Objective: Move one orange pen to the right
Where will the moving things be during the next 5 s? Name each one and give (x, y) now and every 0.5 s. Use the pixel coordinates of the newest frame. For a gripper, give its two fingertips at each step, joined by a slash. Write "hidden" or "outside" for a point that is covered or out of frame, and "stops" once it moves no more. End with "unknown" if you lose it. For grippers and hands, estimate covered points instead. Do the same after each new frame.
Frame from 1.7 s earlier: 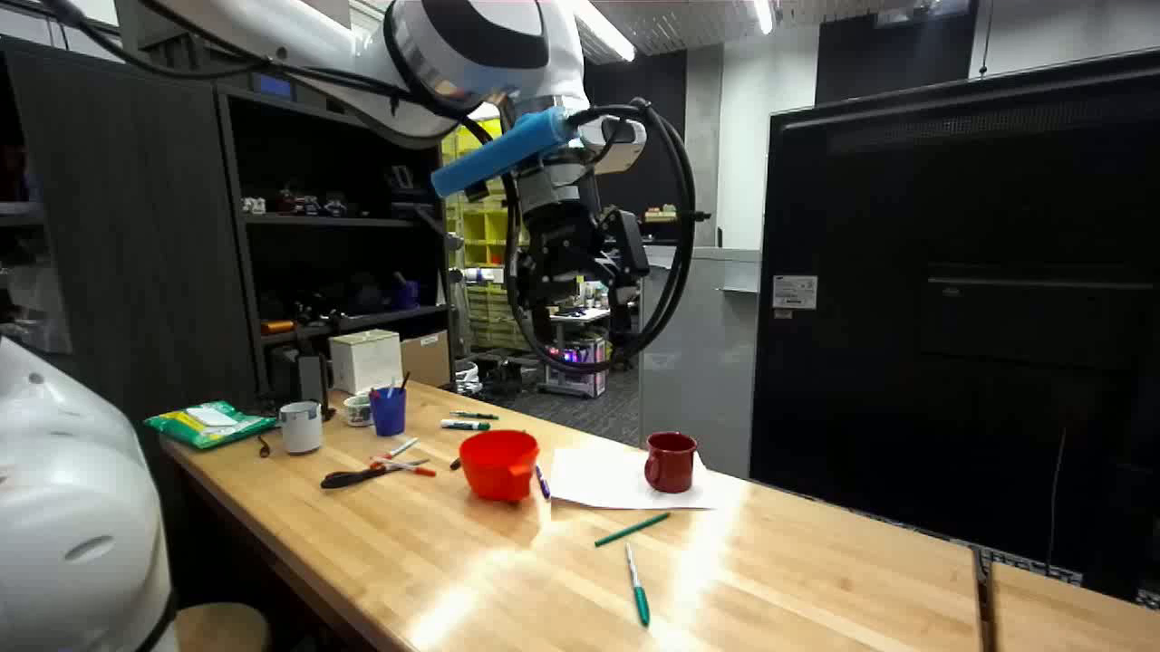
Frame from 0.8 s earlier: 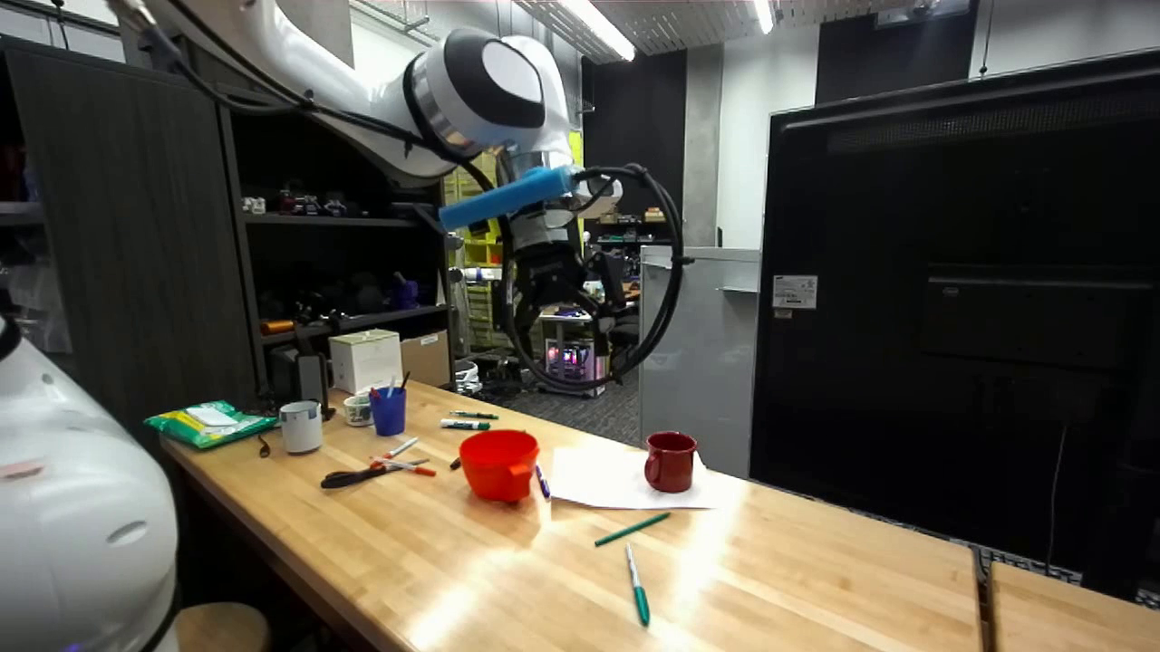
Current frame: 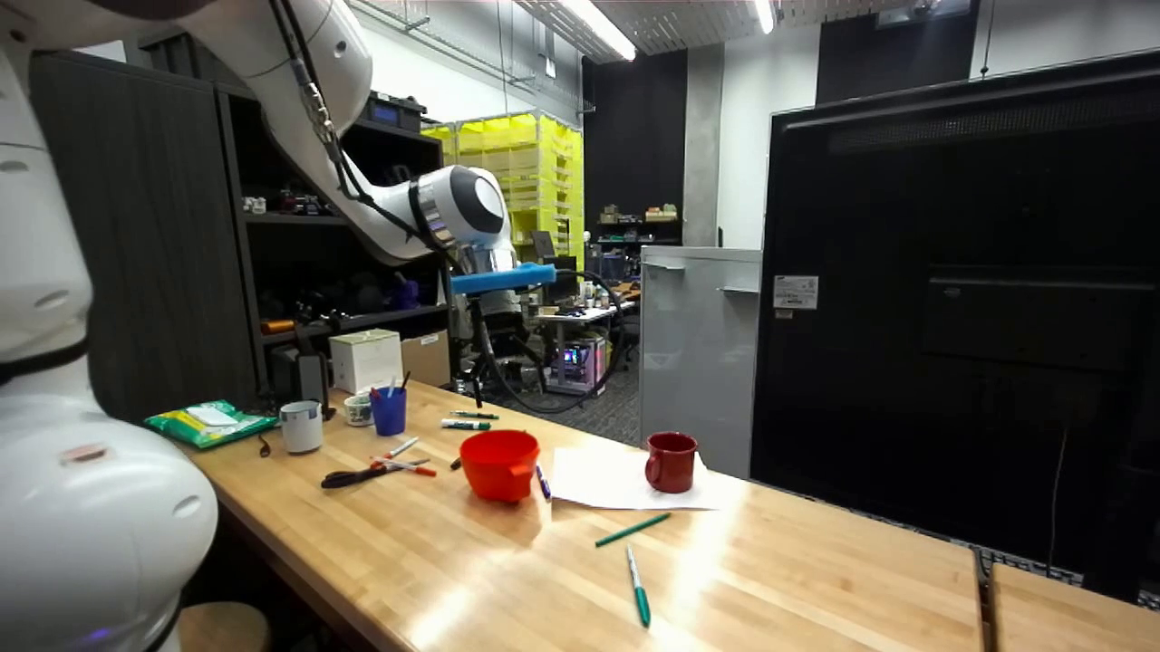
gripper: (543, 398)/(484, 410) (494, 405)/(442, 416) (478, 404)/(431, 416) (479, 404)/(436, 417) (469, 408)/(447, 427) (456, 425)/(444, 443) (438, 429)/(428, 446) (429, 440)/(414, 456) (431, 448)/(412, 464) (434, 460)/(411, 475) (432, 464)/(420, 471)

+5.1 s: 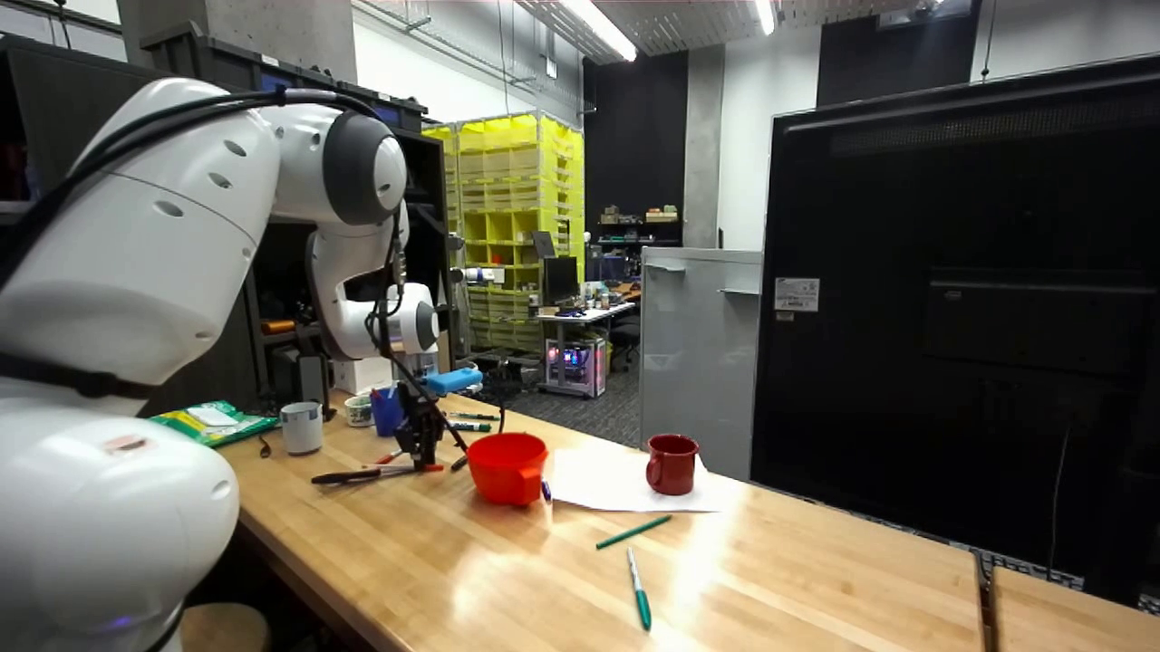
orange-capped pen: (411, 467) (413, 468) (421, 461) (451, 433) (488, 402) (500, 414) (488, 456) (481, 497) (479, 536) (476, 568) (475, 574)
gripper: (431, 465)/(421, 470) (428, 468)/(424, 469) (435, 465)/(431, 467) (456, 436)/(453, 438) (501, 403)/(496, 405) (519, 418)/(512, 419) (497, 473)/(488, 474) (486, 527)/(477, 527) (484, 561)/(475, 561) (486, 587)/(469, 588) (506, 571)/(455, 574)

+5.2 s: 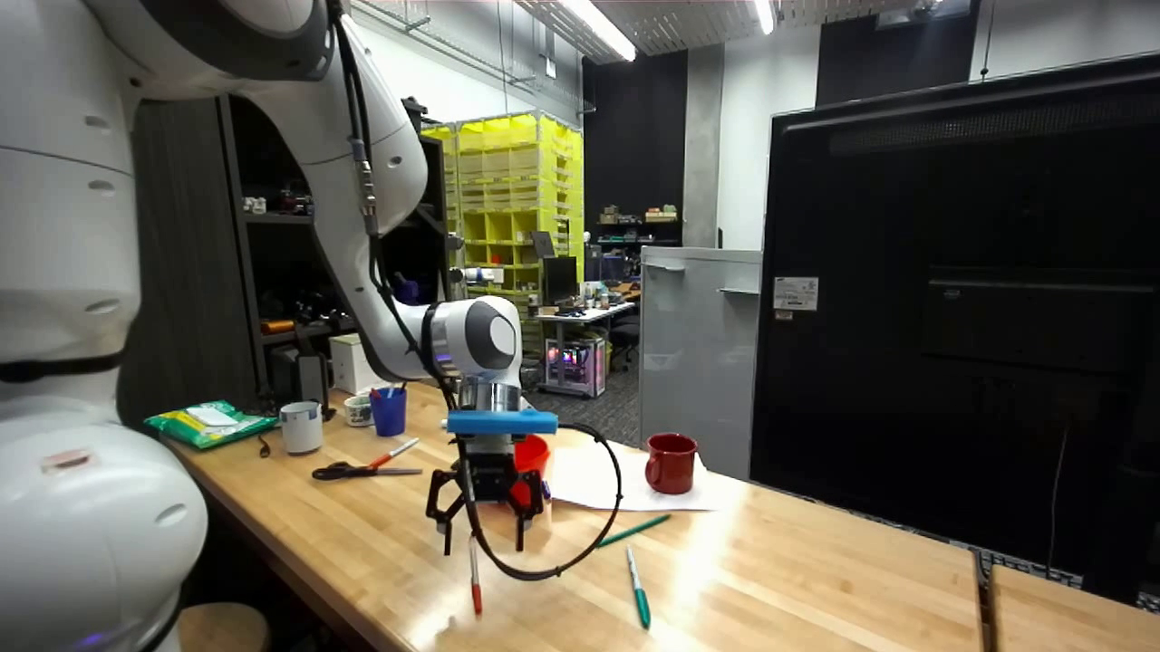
gripper: (517, 554)/(453, 557) (517, 504)/(447, 509) (513, 505)/(444, 509) (485, 534)/(422, 520) (464, 564)/(404, 542) (457, 567)/(398, 544) (450, 564)/(392, 539) (437, 568)/(402, 554) (436, 559)/(434, 558) (458, 548)/(457, 548) (478, 539)/(478, 539)

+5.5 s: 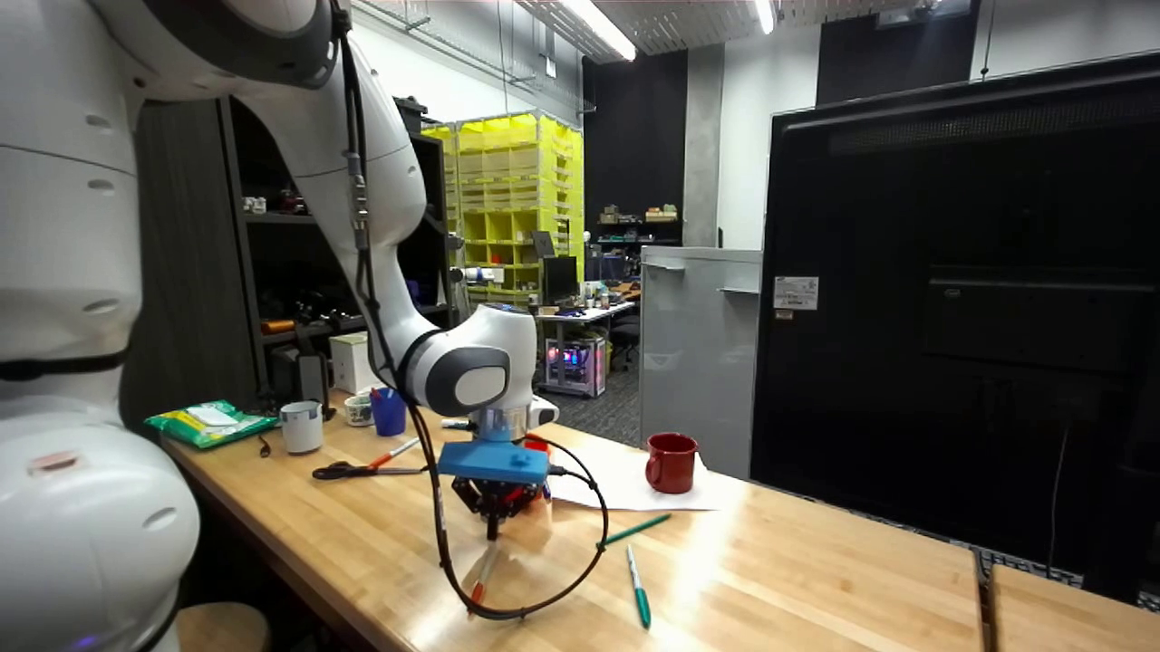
gripper: (494, 537)/(493, 537) (508, 539)/(508, 539) (520, 542)/(520, 542) (528, 545)/(527, 545) (541, 551)/(540, 551) (548, 555)/(548, 555) (570, 558)/(547, 556) (588, 564)/(534, 566) (584, 561)/(523, 565) (570, 535)/(509, 535) (517, 472)/(461, 467)

